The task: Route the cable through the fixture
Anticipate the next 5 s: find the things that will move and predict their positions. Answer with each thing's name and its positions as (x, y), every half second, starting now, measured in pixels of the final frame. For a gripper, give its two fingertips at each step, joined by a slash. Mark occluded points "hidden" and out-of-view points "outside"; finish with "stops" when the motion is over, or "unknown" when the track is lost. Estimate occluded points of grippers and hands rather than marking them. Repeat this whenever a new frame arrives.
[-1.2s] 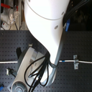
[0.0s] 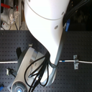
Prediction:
robot gripper: (34, 61)/(33, 63) (34, 61)/(33, 63) (31, 60)/(31, 62) (26, 59)/(26, 61) (25, 58)/(25, 60) (24, 56)/(24, 59) (23, 55)/(24, 57) (23, 57)/(25, 58) (23, 59)/(26, 60) (22, 62)/(24, 62) (20, 63)/(23, 63)

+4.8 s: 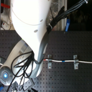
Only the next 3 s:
robot gripper: (21, 63)/(23, 63) (20, 63)/(23, 63) (20, 63)/(22, 63) (20, 64)/(22, 64) (20, 64)/(22, 64) (19, 64)/(21, 64) (18, 64)/(20, 64)

